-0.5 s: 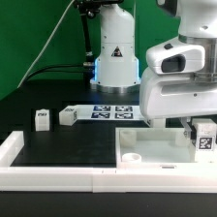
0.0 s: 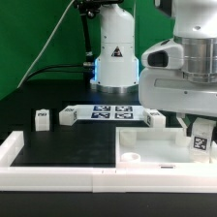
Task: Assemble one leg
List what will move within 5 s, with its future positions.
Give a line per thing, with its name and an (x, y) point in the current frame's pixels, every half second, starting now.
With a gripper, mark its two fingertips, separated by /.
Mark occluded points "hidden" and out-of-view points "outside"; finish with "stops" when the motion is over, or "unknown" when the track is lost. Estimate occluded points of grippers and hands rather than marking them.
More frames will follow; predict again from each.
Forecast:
white tagged table leg: (201, 142) (202, 142) (202, 143) (202, 144) (202, 144) (202, 144) (202, 144) (202, 144) (202, 144) (196, 143) (184, 143)
white square tabletop: (165, 150) (165, 151) (165, 151) (165, 152) (165, 152) (165, 152) (165, 152) (165, 152) (165, 152) (159, 149) (150, 148)
gripper: (194, 136)/(213, 139) (199, 134)/(213, 141) (194, 131)/outside (192, 132)/outside (188, 138)/outside (193, 143)/(214, 129) (195, 141)/(208, 130) (197, 139)/(206, 133) (193, 137)/(211, 135) (189, 135)/(208, 137) (173, 131)/(189, 138)

